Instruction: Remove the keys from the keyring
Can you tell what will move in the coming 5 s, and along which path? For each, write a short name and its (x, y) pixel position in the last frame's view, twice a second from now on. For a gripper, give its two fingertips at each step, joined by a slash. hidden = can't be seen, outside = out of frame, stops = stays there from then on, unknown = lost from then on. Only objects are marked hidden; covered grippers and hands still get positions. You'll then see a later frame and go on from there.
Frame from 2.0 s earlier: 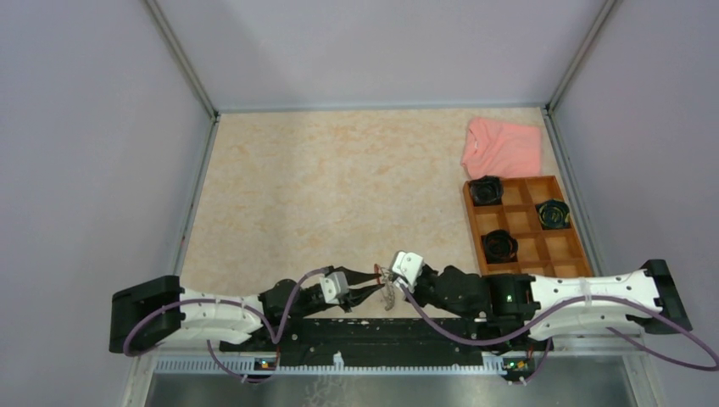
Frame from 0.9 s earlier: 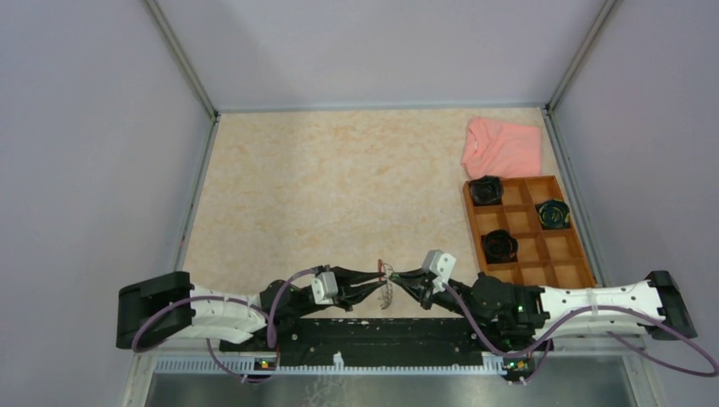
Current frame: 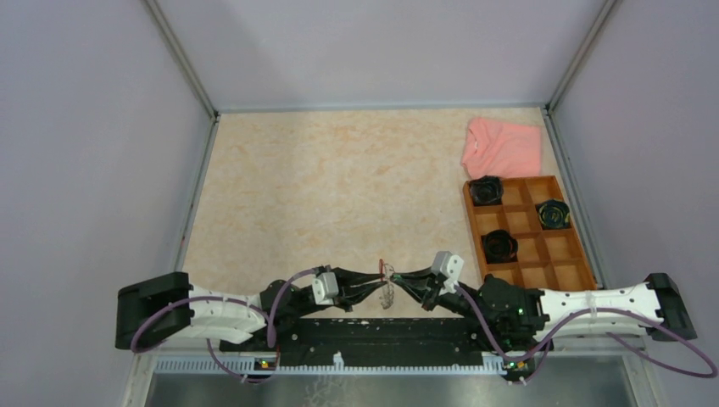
large keyring with red clasp: (385, 284) (390, 287) (389, 284) (386, 286) (382, 288) (382, 292) (382, 296) stops

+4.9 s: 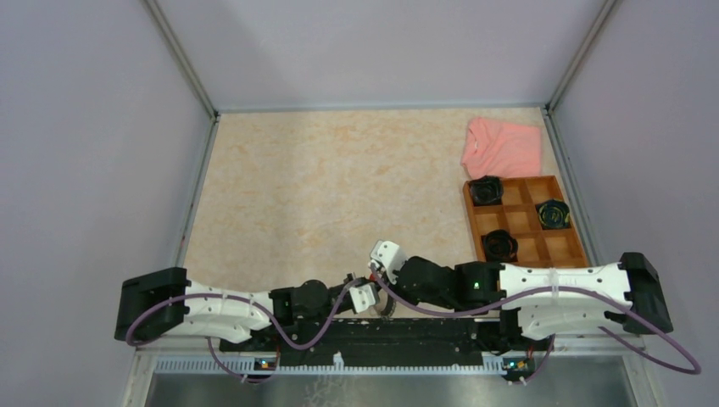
large keyring with red clasp: (380, 298) (380, 298) (380, 297) (380, 297) (379, 297) (381, 296) (388, 292) (388, 285) stops
robot's right gripper: (390, 285)/(390, 284) (392, 282)/(393, 282) (396, 280)/(397, 279) (398, 278)/(398, 277) (397, 279)/(398, 278) (396, 278)/(396, 277) (399, 273)/(400, 272) (396, 268)/(397, 268) (392, 272)/(393, 271) (392, 273)/(393, 272) (399, 269)/(400, 268)

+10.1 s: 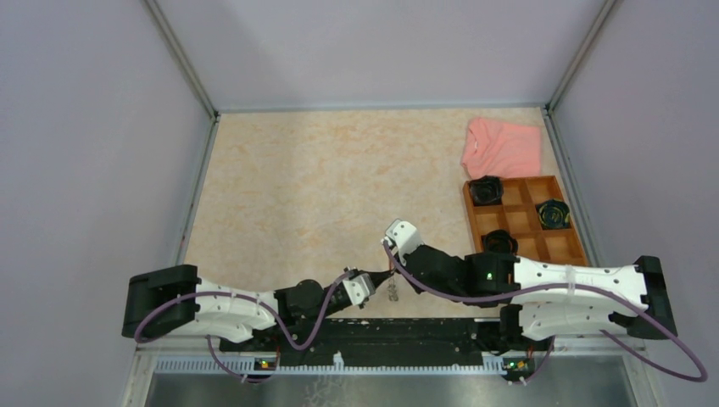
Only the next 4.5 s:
large keyring with red clasp: (392, 278) (386, 275) (367, 259) (355, 251) (345, 245) (338, 241) (338, 247) stops
robot's left gripper: (393, 272)/(393, 272) (385, 268)/(385, 268) (366, 248)/(366, 248) (359, 245)/(359, 245) (330, 228)/(330, 228) (318, 225)/(318, 225) (314, 227)/(331, 226) (319, 219)/(347, 223) (306, 220)/(336, 222) (304, 219)/(334, 221)
robot's right gripper: (402, 266)/(403, 266) (409, 241)/(410, 241) (405, 215)/(407, 215) (401, 210)/(415, 207) (419, 201)/(451, 196) (429, 215)/(461, 210) (431, 220)/(463, 215) (433, 217)/(464, 212) (435, 214)/(466, 207) (433, 213)/(464, 206)

